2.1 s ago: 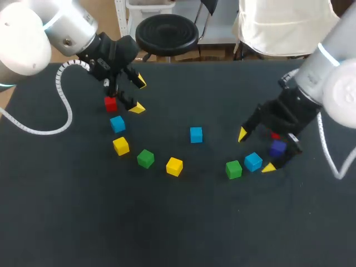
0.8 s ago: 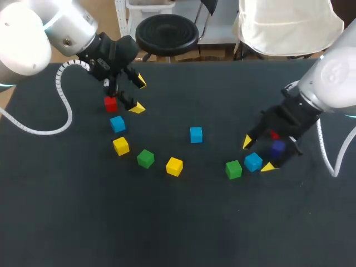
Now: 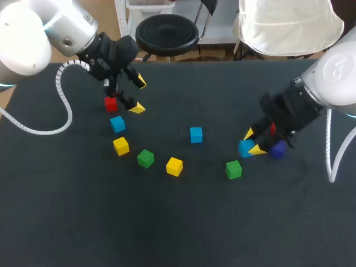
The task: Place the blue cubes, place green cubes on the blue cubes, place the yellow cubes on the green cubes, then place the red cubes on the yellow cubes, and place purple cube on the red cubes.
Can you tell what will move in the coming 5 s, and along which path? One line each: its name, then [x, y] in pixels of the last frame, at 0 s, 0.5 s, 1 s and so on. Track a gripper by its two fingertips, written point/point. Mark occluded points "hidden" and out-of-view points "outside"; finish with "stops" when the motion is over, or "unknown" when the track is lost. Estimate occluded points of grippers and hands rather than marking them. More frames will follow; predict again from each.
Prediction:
blue cube: [246, 148] [232, 133] [230, 132] [226, 133] [219, 136] [214, 135] [213, 136] [213, 138] [212, 135] stops
robot's right gripper: [251, 152]/[247, 143] [236, 136]/[234, 127] [233, 134]/[231, 125] [228, 134]/[226, 125] [220, 137]/[218, 129] [219, 138]/[217, 130] [216, 139]/[215, 131] [216, 141]/[215, 132] [215, 137]/[214, 129] stops

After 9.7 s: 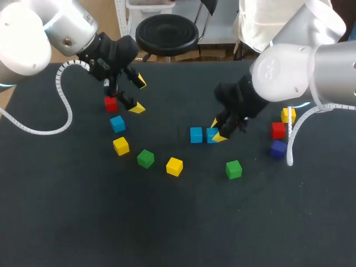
robot's left gripper: [143, 87]/[142, 109] [143, 87]/[142, 109] [143, 87]/[142, 109] [143, 87]/[142, 109] [143, 87]/[142, 109] [143, 87]/[142, 109] [143, 87]/[142, 109] [131, 82]/[134, 103] [115, 87]/[119, 109] [108, 87]/[117, 106] [92, 98]/[104, 114]
robot's right gripper: [215, 139]/[214, 131] [215, 138]/[213, 130] [215, 138]/[213, 131] [217, 144]/[212, 122] [232, 138]/[227, 114] [242, 140]/[238, 113] [248, 142]/[242, 114] stops

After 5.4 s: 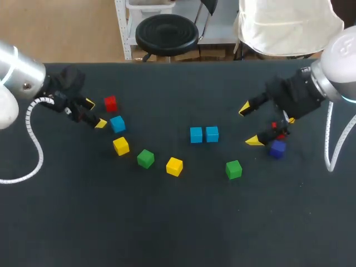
blue cube: [117, 124] [120, 123] [120, 123] [120, 123] [120, 123] [119, 123] [119, 123] [119, 119] [120, 118] stops
robot's left gripper: [92, 107]/[103, 124] [100, 105]/[110, 123] [98, 109]/[107, 127] [106, 109]/[114, 128] [110, 111]/[118, 130] [110, 113]/[119, 131] [112, 114]/[119, 130] [114, 117]/[118, 126] [117, 110]/[121, 130] [118, 114]/[120, 124] [118, 114]/[119, 121]

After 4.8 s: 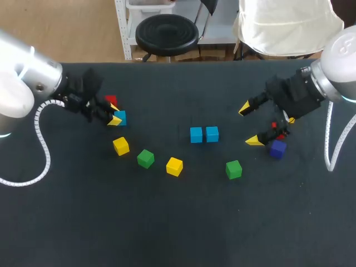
blue cube: [120, 118] [123, 115] [129, 118] [131, 121] [136, 125] [154, 134] [164, 139] [167, 135] [171, 131] [174, 133] [176, 135]
robot's left gripper: [118, 114]/[119, 121] [121, 111]/[122, 118] [127, 114]/[127, 122] [127, 114]/[127, 123] [134, 121]/[134, 128] [153, 130]/[152, 138] [164, 134]/[164, 142] [164, 134]/[164, 142] [171, 126]/[171, 135] [172, 130]/[172, 138] [174, 132]/[175, 140]

